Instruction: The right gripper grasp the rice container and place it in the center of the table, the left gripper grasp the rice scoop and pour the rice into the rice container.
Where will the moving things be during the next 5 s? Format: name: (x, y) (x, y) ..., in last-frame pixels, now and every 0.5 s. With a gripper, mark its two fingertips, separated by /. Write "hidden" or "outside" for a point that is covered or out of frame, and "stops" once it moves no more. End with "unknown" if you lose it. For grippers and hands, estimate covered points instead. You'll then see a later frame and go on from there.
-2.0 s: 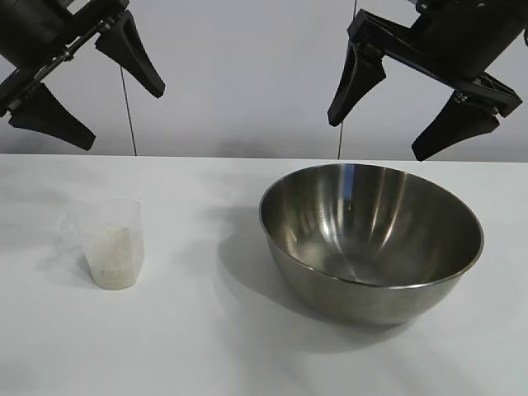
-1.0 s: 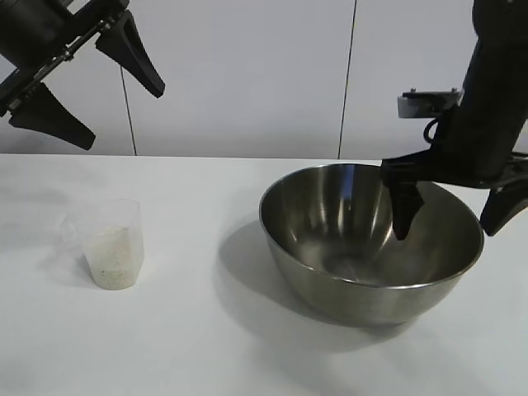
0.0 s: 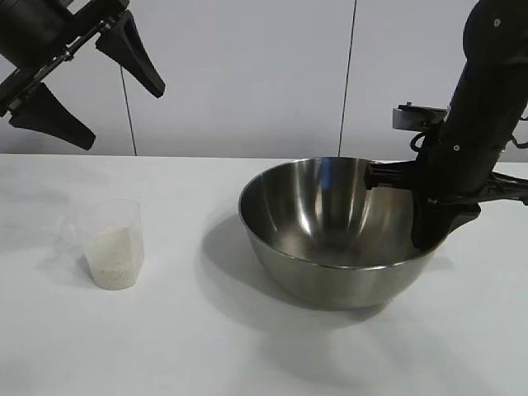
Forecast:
stainless steel bowl: (346, 233) (331, 238) (326, 238) (326, 238) (327, 239) (338, 239) (315, 221) (262, 240) (254, 252) (257, 259) (257, 260)
right gripper: (421, 247)/(431, 245) (416, 239)/(426, 236) (414, 225)/(424, 224) (405, 230)/(433, 236) (401, 253)/(439, 263) (406, 263)/(417, 265) (382, 251)/(394, 255) (337, 262)/(351, 264) (331, 262)/(349, 264) (318, 241)/(367, 246) (328, 153)/(410, 163)

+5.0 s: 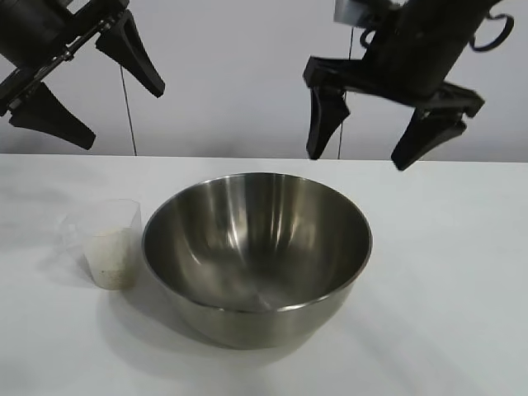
left gripper: (161, 94)/(90, 147) (161, 94)/(90, 147) (161, 94)/(90, 147) (161, 94)/(90, 147) (161, 94)/(90, 147) (161, 92)/(91, 145) (161, 86)/(92, 136) outside (88, 76)/(67, 116) (40, 257)/(13, 303) (71, 272)/(14, 248)
right gripper: (314, 158)/(399, 168) (485, 101)/(526, 107) outside outside outside outside outside outside outside outside outside

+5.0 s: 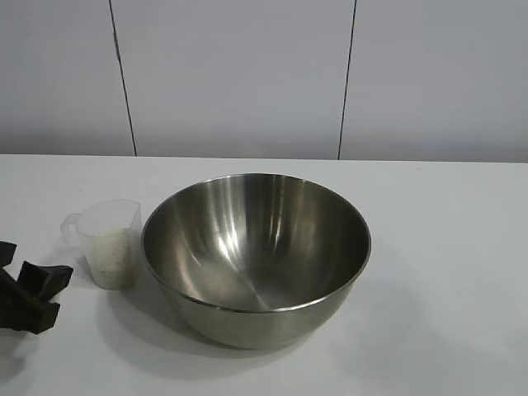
clear plastic rice scoop: (108, 243) (108, 243) (110, 243) (120, 243) (129, 242) (132, 241) (132, 241) (132, 241) (130, 240) (125, 235) (124, 234)
white rice: (113, 258) (113, 258) (115, 258) (124, 257) (133, 256) (136, 255) (136, 255) (136, 255) (134, 254) (127, 249) (126, 248)
left gripper: (71, 273)/(14, 249) (68, 257)/(13, 237) (75, 250)/(25, 229) (85, 252)/(37, 230) (94, 256)/(49, 232) (93, 253)/(46, 236) (87, 256)/(42, 247) (100, 248)/(58, 237) (103, 235)/(89, 236) (95, 215)/(88, 217) (98, 226)/(93, 229)

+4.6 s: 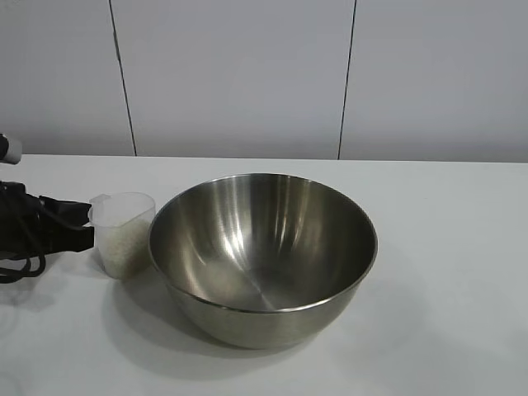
clear plastic rice scoop: (124, 234) (124, 234) (125, 234) (126, 234) (132, 232) (140, 230) (149, 231) (151, 229) (155, 225) (170, 225) (168, 224)
white rice: (125, 248) (126, 248) (127, 248) (130, 248) (135, 245) (141, 244) (149, 245) (152, 244) (156, 239) (172, 239) (170, 239)
left gripper: (92, 210)/(87, 212) (101, 233)/(95, 236) (106, 247)/(94, 247) (105, 232)/(74, 222) (118, 217)/(81, 208) (126, 214)/(90, 204) (137, 221)/(102, 208) (140, 210)/(104, 197) (141, 206)/(105, 194) (155, 209)/(120, 193) (153, 201)/(122, 187)

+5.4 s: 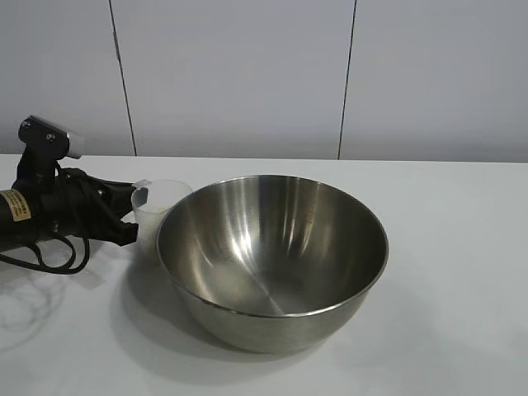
clear plastic rice scoop: (161, 220) (162, 194) (164, 140) (214, 111) (259, 151) (290, 140) (294, 147) (363, 143) (227, 69) (129, 150) (119, 232)
white rice: (163, 235) (163, 209) (162, 156) (212, 128) (266, 191) (292, 245) (277, 284) (274, 290) stops
left gripper: (147, 195)/(139, 191) (149, 167)/(142, 162) (150, 111)/(142, 105) (222, 68)/(217, 59) (296, 115)/(291, 111) (336, 106)/(330, 109) (342, 115)/(336, 120) (376, 89)/(377, 79) (209, 35)/(204, 27) (103, 126)/(96, 120) (97, 204)/(89, 199)

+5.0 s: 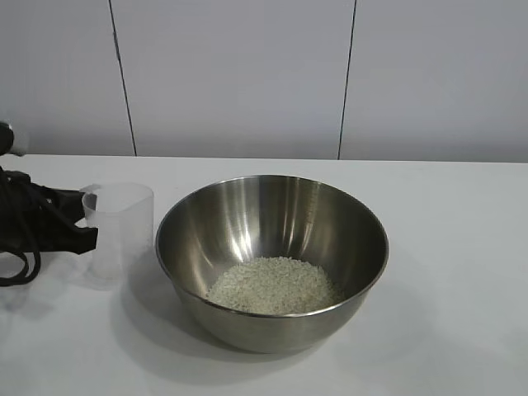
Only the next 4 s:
clear plastic rice scoop: (119, 230) (122, 248) (130, 252) stops
left gripper: (97, 201)/(88, 197) (102, 230)/(92, 223) (85, 298)/(40, 282) outside outside outside outside outside outside

